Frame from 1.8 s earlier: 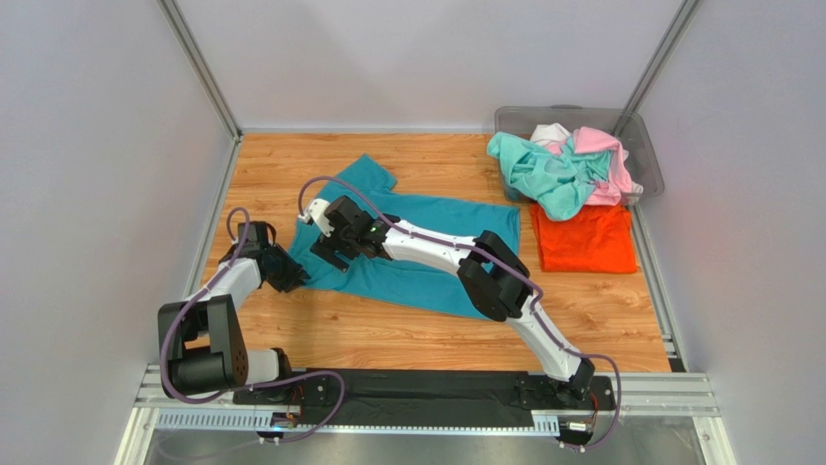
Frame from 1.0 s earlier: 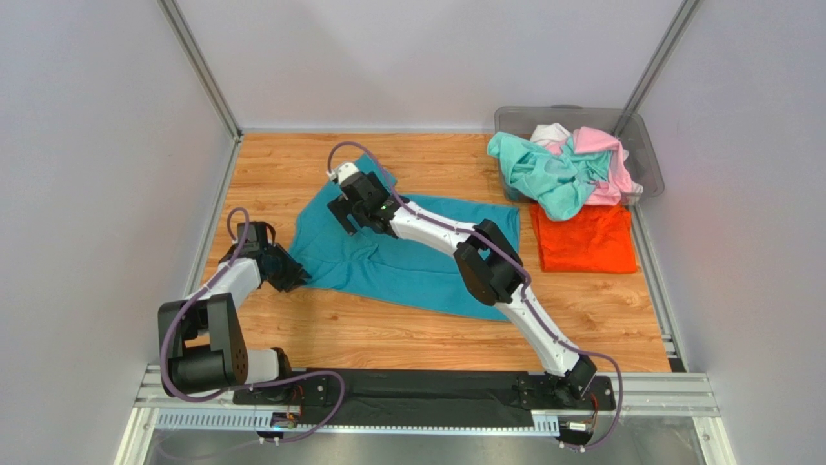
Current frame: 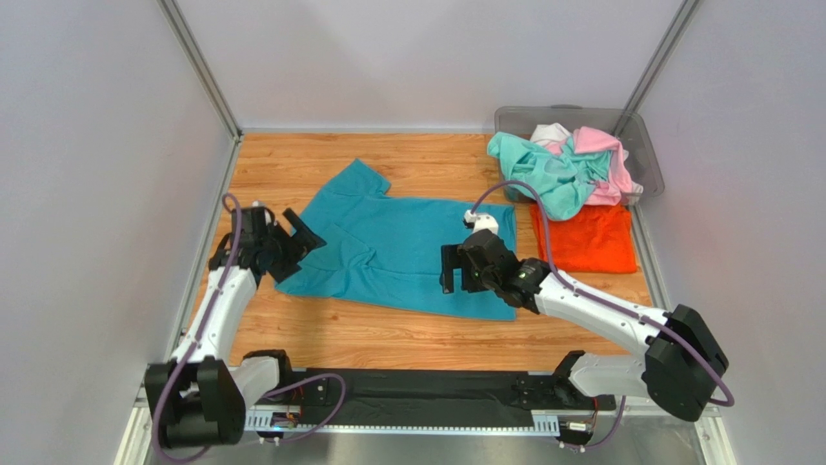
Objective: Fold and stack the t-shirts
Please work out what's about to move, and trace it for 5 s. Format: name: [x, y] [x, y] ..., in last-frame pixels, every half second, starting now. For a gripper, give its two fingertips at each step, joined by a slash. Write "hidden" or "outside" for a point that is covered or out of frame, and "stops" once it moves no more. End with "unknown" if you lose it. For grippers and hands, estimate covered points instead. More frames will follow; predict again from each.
teal t-shirt: [394, 251] [394, 252] [376, 276] [373, 280] stops
robot's left gripper: [301, 266]/[324, 242] [326, 264]/[352, 244] [305, 304]/[334, 283] [289, 266]/[319, 244] [291, 184]/[321, 169] [304, 186]/[323, 180] [313, 192]/[316, 191] [313, 207]/[313, 207] [311, 225]/[311, 225] [312, 243]/[312, 243] [312, 242]/[312, 242]
robot's right gripper: [441, 279]/[477, 275] [458, 291]/[493, 291] [444, 308]/[479, 306] [451, 283]/[489, 283] [481, 279]/[519, 283] [487, 285]/[526, 288] [491, 285]/[529, 289] [487, 276]/[526, 281] [457, 209]/[490, 216] [463, 202]/[485, 206] [471, 208]/[487, 211]

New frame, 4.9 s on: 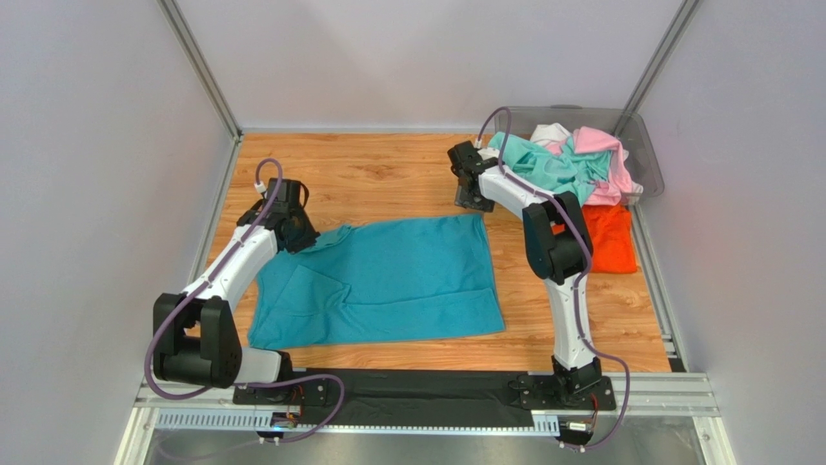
teal t-shirt: [376, 284] [376, 284] [376, 289] [374, 298] [374, 301] [374, 301] [374, 301] [384, 298] [400, 292] [412, 275] [416, 252]
robot's left gripper: [312, 242]/[312, 242] [311, 242]/[311, 242] [303, 254]/[303, 254] [288, 283]/[288, 283] [283, 300]/[283, 300] [277, 326]/[291, 299] [295, 313]/[317, 284] [319, 302]/[343, 278] [358, 245]/[385, 227] [400, 207]/[428, 195] [410, 184]/[437, 175]
robot's right gripper: [470, 206]/[487, 209] [478, 214]/[478, 214] [483, 224]/[483, 224] [488, 245]/[488, 245] [488, 255]/[488, 255] [481, 268]/[503, 272] [453, 267]/[488, 270] [433, 278]/[467, 279] [417, 341]/[451, 334] [396, 374]/[430, 357] [414, 350]/[451, 337]

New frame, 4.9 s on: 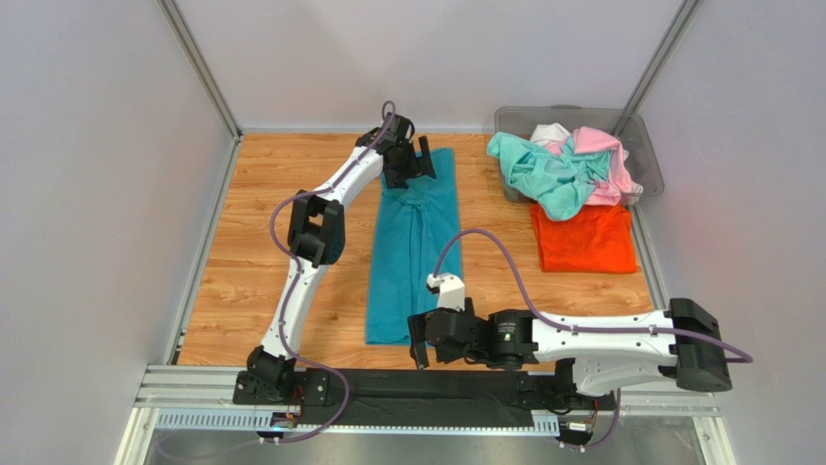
teal t-shirt: [416, 252] [417, 250] [417, 249] [417, 249] [417, 249] [419, 266] [420, 265] [424, 246] [425, 234] stops
robot's left gripper: [409, 185]/[437, 176] [398, 182]/[429, 182] [354, 320]/[385, 320] [364, 339]/[375, 337] [372, 339]/[374, 339] [363, 356]/[363, 356] [366, 344]/[366, 344] [380, 296]/[380, 296] [386, 244]/[386, 244] [387, 225]/[387, 225] [386, 230]/[388, 229]
robot's right gripper: [412, 352]/[448, 338] [445, 342]/[482, 335] [449, 347]/[485, 336] [444, 346]/[475, 337] [448, 343]/[463, 339] [446, 366]/[447, 365] [450, 352]/[452, 351] [454, 297]/[456, 297] [462, 258]/[463, 258] [462, 234]/[463, 234] [458, 235]/[463, 235]

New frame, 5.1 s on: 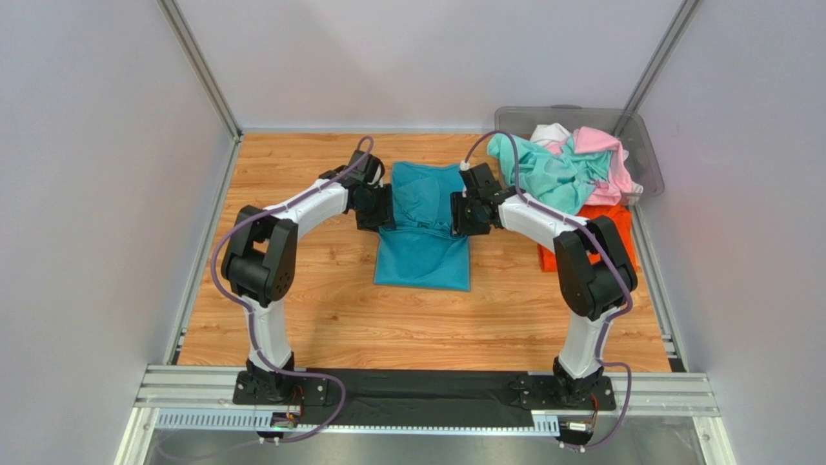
teal t-shirt: [425, 227] [425, 227] [425, 227] [427, 220] [427, 218] [427, 217] [427, 216] [426, 217] [425, 220] [419, 242] [411, 280]
robot's left gripper: [380, 230]/[396, 227] [355, 237]/[387, 232] [330, 306]/[360, 298] [329, 308]/[359, 300] [331, 307]/[361, 299] [352, 284]/[375, 277] [381, 271]/[386, 269] [388, 268]/[388, 268] [381, 276]/[381, 276] [366, 293]/[366, 293] [340, 295]/[340, 295]
robot's right gripper: [453, 233]/[467, 233] [433, 239]/[467, 234] [404, 258]/[436, 251] [396, 221]/[428, 217] [414, 227]/[448, 225] [457, 266]/[494, 268] [464, 265]/[500, 268] [461, 270]/[495, 273] [458, 274]/[469, 275] [448, 294]/[448, 294] [437, 338]/[437, 338]

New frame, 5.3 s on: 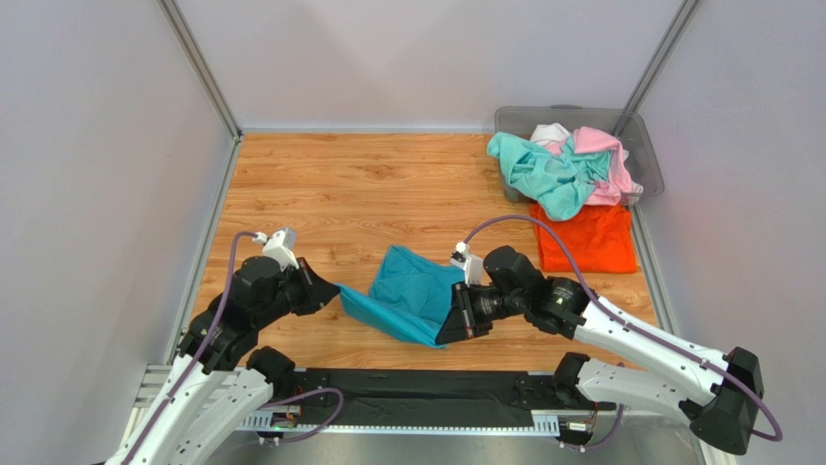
teal t-shirt: [408, 298] [410, 289] [415, 277] [427, 269] [427, 269] [427, 269] [427, 269] [424, 272] [423, 276] [432, 275] [439, 274]
robot's left gripper: [338, 287]/[338, 287] [353, 260]/[353, 260] [370, 234]/[370, 234] [391, 226]/[391, 226] [383, 226]/[413, 220] [381, 228]/[407, 223] [403, 233]/[403, 232] [395, 237]/[395, 237] [395, 238]/[395, 238] [411, 235]/[411, 235] [390, 238]/[417, 236]
robot's right gripper: [436, 341]/[437, 341] [452, 298]/[452, 298] [461, 268]/[461, 268] [470, 255]/[473, 257] [467, 245]/[484, 254] [465, 254]/[481, 258] [460, 244]/[471, 246] [457, 248]/[457, 248] [464, 266]/[464, 266] [484, 270]/[484, 270] [479, 259]/[497, 267]

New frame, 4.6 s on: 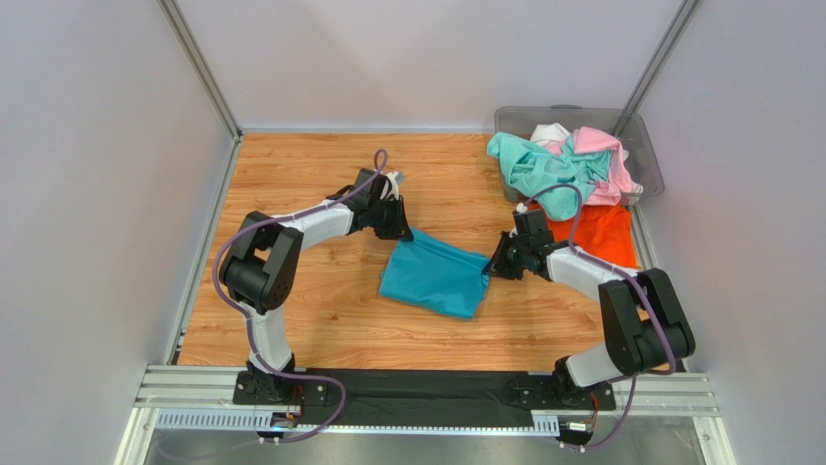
teal t-shirt: [435, 275] [440, 274] [440, 274] [442, 277] [443, 279] [443, 280] [443, 280] [443, 279] [446, 276] [480, 262] [520, 242]
robot's left gripper: [411, 237]/[412, 237] [384, 234]/[414, 232] [399, 244]/[427, 245] [405, 278]/[430, 276] [388, 271]/[415, 270] [291, 274]/[324, 261] [278, 286]/[311, 269] [278, 288]/[311, 271] [278, 289]/[310, 271] [274, 290]/[306, 271] [271, 291]/[302, 271]
robot's right gripper: [485, 271]/[485, 271] [476, 251]/[506, 264] [445, 271]/[472, 277] [447, 294]/[473, 304] [458, 287]/[486, 293] [509, 271]/[544, 283] [493, 278]/[529, 288] [472, 286]/[500, 290] [473, 281]/[473, 281] [517, 256]/[517, 256] [556, 235]/[556, 235]

